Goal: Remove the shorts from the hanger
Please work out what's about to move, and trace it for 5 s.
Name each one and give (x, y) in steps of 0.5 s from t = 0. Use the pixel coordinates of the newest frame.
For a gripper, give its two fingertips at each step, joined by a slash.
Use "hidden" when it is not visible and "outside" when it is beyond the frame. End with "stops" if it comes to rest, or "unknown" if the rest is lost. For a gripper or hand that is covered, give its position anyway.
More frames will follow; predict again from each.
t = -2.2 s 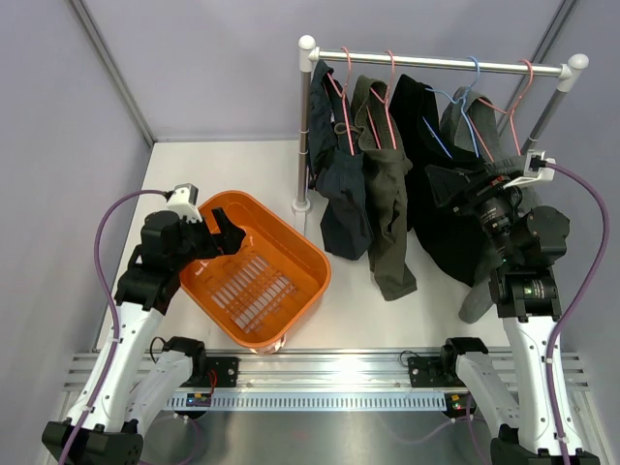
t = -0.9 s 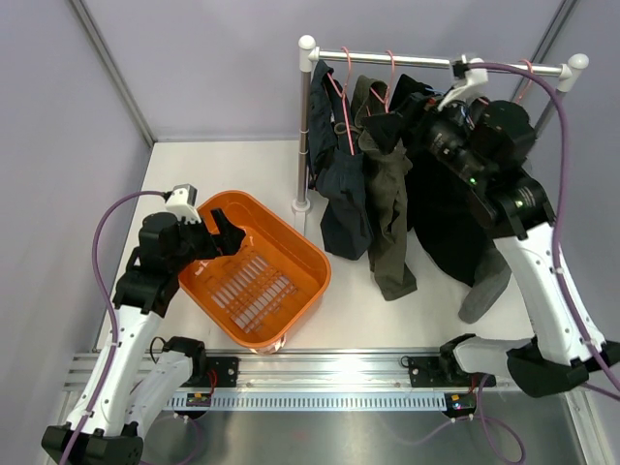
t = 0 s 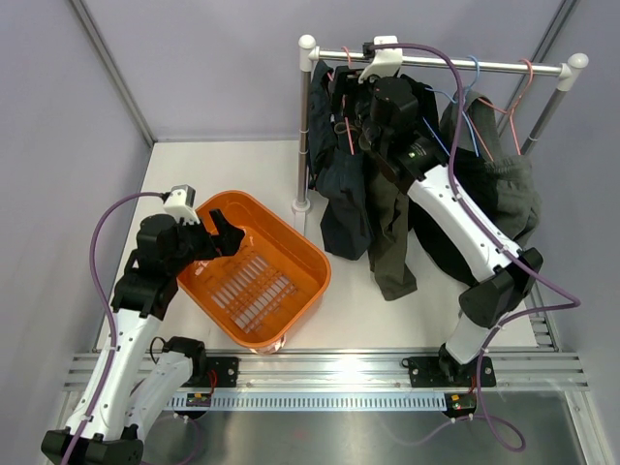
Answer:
dark navy shorts: (339, 170) (339, 170) (340, 170) (350, 173) (376, 202) (397, 266) stops
pink wire hanger: (342, 114) (343, 115) (346, 116) (362, 122) (395, 154) (409, 216) (407, 218) (407, 216) (405, 214) (401, 210) (394, 202)
robot's left gripper: (211, 234)/(242, 231) (211, 234)/(242, 231) (212, 234)/(242, 231) (217, 234)/(247, 232) (245, 200)/(275, 205) (311, 190)/(344, 201) (338, 184)/(371, 194) (343, 187)/(370, 193) (354, 187)/(356, 187) (335, 164)/(335, 164) (331, 171)/(331, 171)
robot's right gripper: (331, 85)/(361, 83) (329, 92)/(348, 90) (341, 90)/(341, 90) (355, 88)/(355, 88) (381, 127)/(381, 127) (398, 191)/(398, 191) (392, 193)/(392, 193) (393, 187)/(394, 187) stops

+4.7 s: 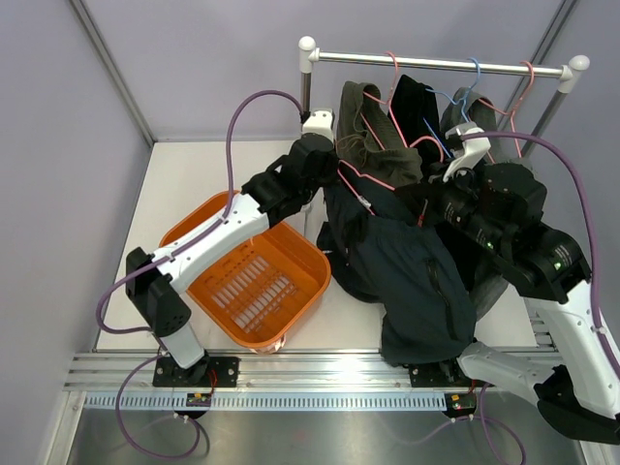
dark navy shorts: (399, 265) (393, 264) (379, 226) (379, 235) (387, 263) (364, 274) (290, 207) (217, 208) (243, 240) (259, 264) (259, 273)
pink wire hanger: (399, 205) (389, 200) (377, 169) (382, 182) (389, 191) (381, 171) (379, 154) (380, 157) (379, 164) (372, 161) (361, 143)
robot's left gripper: (330, 163)/(330, 163) (336, 182)/(336, 183) (338, 199)/(338, 199) (308, 152)/(308, 152) (316, 169)/(316, 169) (326, 198)/(326, 198) (241, 96)/(241, 96) (114, 76)/(114, 76) (232, 136)/(232, 136) (225, 201)/(225, 201) (216, 224)/(238, 223)
robot's right gripper: (398, 190)/(398, 189) (385, 183)/(386, 183) (367, 147)/(367, 147) (384, 177)/(384, 177) (391, 181)/(391, 181) (375, 145)/(375, 145) (378, 106)/(378, 106) (378, 120)/(378, 120) (376, 128)/(376, 128) (368, 129)/(368, 129) (353, 113)/(353, 113)

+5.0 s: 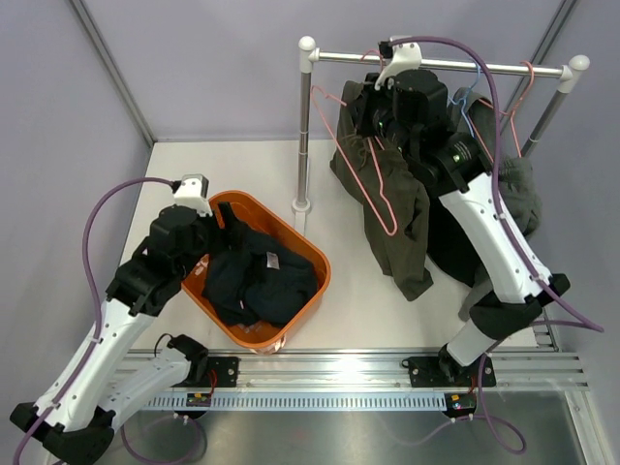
pink wire hanger: (360, 141) (347, 127) (345, 123) (344, 124) (345, 124) (347, 124) (346, 122) (345, 121) (342, 121) stops
robot's left gripper: (215, 225)/(243, 224) (220, 228)/(254, 229) (220, 229)/(254, 230) (221, 230)/(255, 232) stops
robot's right gripper: (350, 107)/(350, 107) (335, 96)/(335, 96) (336, 94)/(336, 94) (333, 99)/(333, 99) (332, 102)/(346, 101) (353, 103)/(392, 102) (373, 100)/(409, 101) (369, 104)/(381, 104) (374, 100)/(379, 100) (378, 100)/(382, 100) (381, 96)/(387, 96)

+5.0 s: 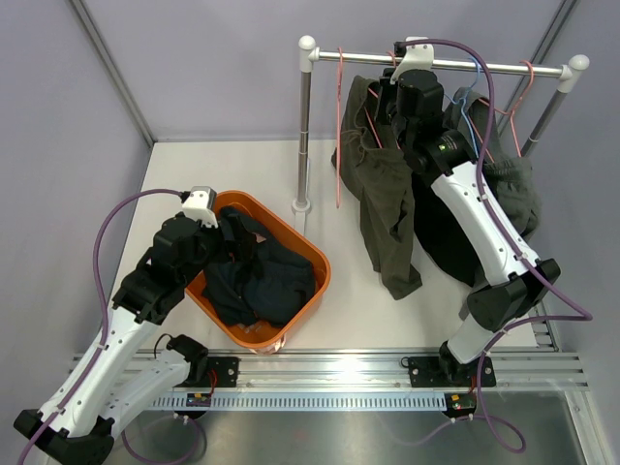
olive green shorts: (378, 184) (377, 183) (374, 182) (384, 186) (408, 248) (414, 269) (413, 276) (410, 276) (408, 275) (404, 273) (401, 273)
pink wire hanger: (386, 123) (383, 121) (383, 118) (400, 122) (424, 188) (426, 210) (419, 213) (414, 213) (413, 212) (411, 208) (414, 205)
robot's left gripper: (220, 234)/(255, 236) (220, 234)/(255, 236) (220, 234)/(254, 236) (218, 226)/(253, 227) (222, 184)/(257, 187) (325, 175)/(358, 195) (360, 177)/(392, 195) (364, 184)/(389, 197) (377, 191)/(378, 192) (366, 171)/(366, 171) (355, 173)/(355, 173)
robot's right gripper: (381, 96)/(387, 96) (383, 95)/(386, 94) (384, 92)/(384, 92) (400, 93)/(400, 93) (425, 156)/(425, 156) (427, 187)/(428, 187) (415, 187)/(415, 187) (407, 188)/(407, 188) (408, 187)/(408, 187) (413, 187)/(413, 187) (420, 187)/(420, 186)

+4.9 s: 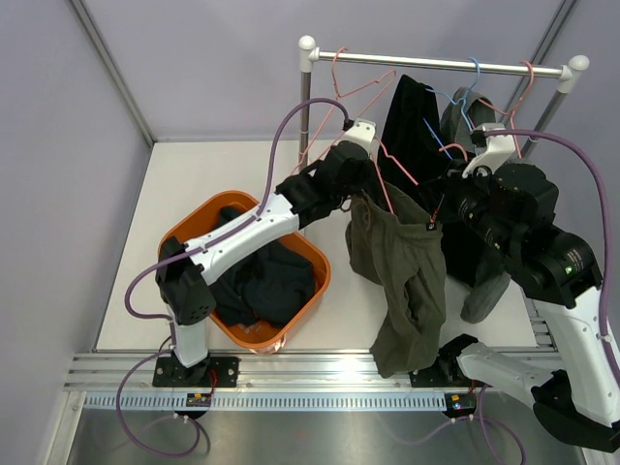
olive green shorts: (401, 269) (399, 296) (334, 255) (252, 179) (231, 217) (266, 266) (263, 275) stops
pink wire hanger: (415, 205) (413, 205) (410, 187) (410, 187) (409, 187) (407, 187) (397, 180) (394, 169) (403, 167) (408, 150) (407, 124)
robot's left gripper: (353, 170)/(353, 170) (371, 220)/(371, 220) (330, 176)/(330, 176) (161, 74)/(161, 74) (244, 133)/(244, 133) (230, 216)/(230, 216) (205, 264)/(235, 253) (206, 230)/(243, 226) (214, 226)/(252, 229) (218, 227)/(256, 232) (221, 228)/(258, 234)
robot's right gripper: (420, 186)/(420, 186) (419, 176)/(419, 176) (415, 157)/(415, 157) (416, 156)/(417, 156) (416, 156)/(417, 156) (412, 157)/(413, 157) (398, 150)/(398, 150) (394, 139)/(394, 139) (405, 136)/(406, 136) (410, 119)/(410, 119) (408, 89)/(409, 89)

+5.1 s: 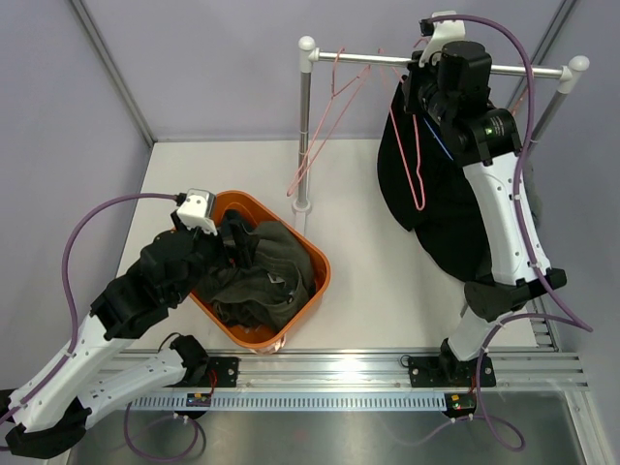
pink wire hanger: (330, 119) (335, 121) (346, 116) (347, 120) (334, 120) (339, 121) (331, 121) (335, 121) (333, 116) (334, 119) (333, 121)
pink wire hanger: (407, 120) (389, 118) (374, 121) (368, 121) (370, 123) (369, 121) (364, 121) (361, 121) (366, 120) (359, 121) (357, 122)
robot's right gripper: (406, 86)/(407, 86) (384, 89)/(385, 89) (364, 95)/(364, 94) (359, 93)/(360, 93) (354, 104)/(366, 100) (380, 105)/(404, 100) (446, 101)/(476, 101) (451, 96)/(477, 97) (443, 95)/(457, 95) (444, 98)/(459, 99) (448, 97)/(461, 97)

